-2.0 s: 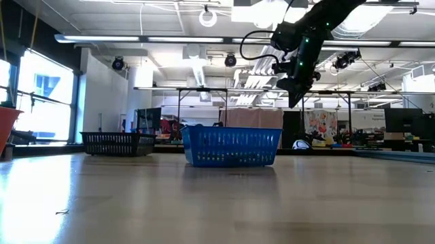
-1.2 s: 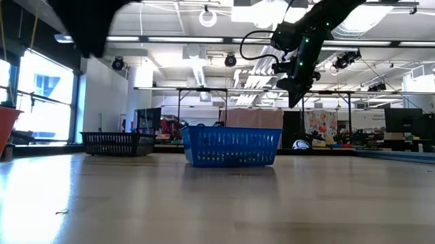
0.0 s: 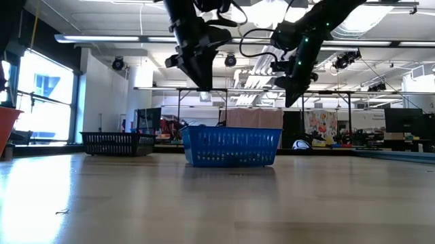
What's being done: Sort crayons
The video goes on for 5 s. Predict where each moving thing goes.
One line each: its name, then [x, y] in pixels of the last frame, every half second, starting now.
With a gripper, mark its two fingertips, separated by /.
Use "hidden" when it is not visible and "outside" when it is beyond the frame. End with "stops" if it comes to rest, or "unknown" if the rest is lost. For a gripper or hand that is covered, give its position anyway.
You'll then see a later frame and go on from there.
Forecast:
blue plastic basket: [231, 146] [231, 146] [231, 146] [231, 146] [231, 146] [231, 146] [231, 146] [231, 146] [231, 146] [226, 146] [218, 146]
robot's left gripper: [205, 91]/[209, 90] [191, 98]/[193, 97] [186, 101]/[188, 101] [210, 86]/[212, 84] [213, 12]/[213, 9] outside outside outside outside outside outside
robot's right gripper: [288, 106]/[288, 106] [289, 110]/[289, 110] [324, 51]/[324, 52] [364, 52]/[364, 53] outside outside outside outside outside outside [301, 149]/[301, 149]

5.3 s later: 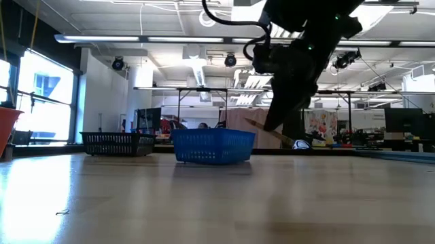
orange-brown crayon: [270, 131] [237, 114] hidden hidden hidden hidden hidden hidden hidden hidden hidden
yellow crayon: hidden hidden hidden hidden hidden hidden hidden hidden hidden [305, 100] [260, 95]
robot's right gripper: [267, 130]/[267, 130] [238, 104]/[238, 104] [220, 115]/[221, 116] [307, 101]/[311, 110] outside outside outside outside outside [383, 107]/[382, 107] [230, 88]/[230, 88]

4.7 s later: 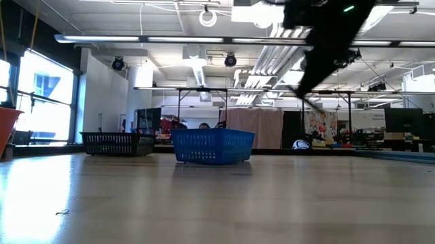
yellow crayon: [305, 100] [230, 92] hidden hidden hidden hidden hidden hidden hidden hidden hidden
robot's right gripper: [304, 97]/[304, 97] [211, 76]/[211, 76] [214, 104]/[217, 107] [286, 119]/[290, 124] outside outside outside outside outside outside outside

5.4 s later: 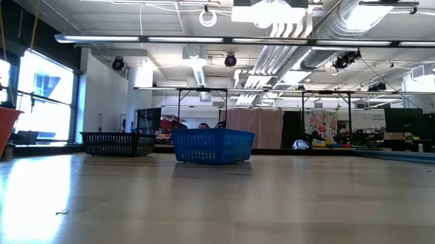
red crayon: hidden hidden [423, 163] [260, 113] [178, 39] [125, 62] [125, 96] hidden hidden hidden hidden
robot's right gripper: outside outside [434, 168]/[433, 168] [255, 110]/[256, 110] [179, 34]/[180, 35] [126, 53]/[127, 54] [131, 102]/[133, 103] [141, 86]/[144, 89] [224, 96]/[228, 97] [306, 94]/[311, 95] outside

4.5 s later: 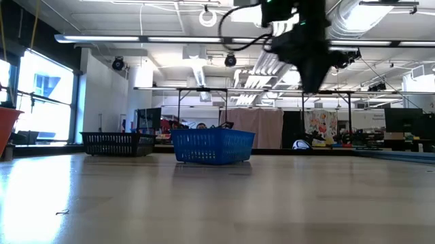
pale yellow crayon: hidden hidden hidden hidden hidden hidden hidden hidden [383, 119] [289, 75] [223, 97]
robot's right gripper: [306, 94]/[311, 95] outside outside outside outside outside outside outside outside [281, 72]/[281, 73] [219, 101]/[219, 101]

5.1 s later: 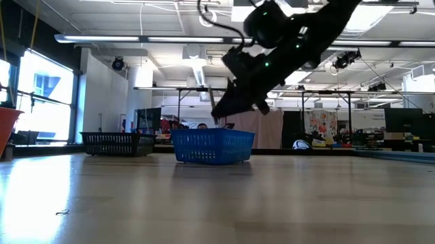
pale yellow crayon: [213, 106] [219, 120] hidden hidden hidden hidden hidden hidden hidden hidden hidden
robot's right gripper: [214, 113]/[215, 114] [228, 128]/[230, 129] [278, 73]/[281, 76] [402, 65]/[404, 67] outside outside stops

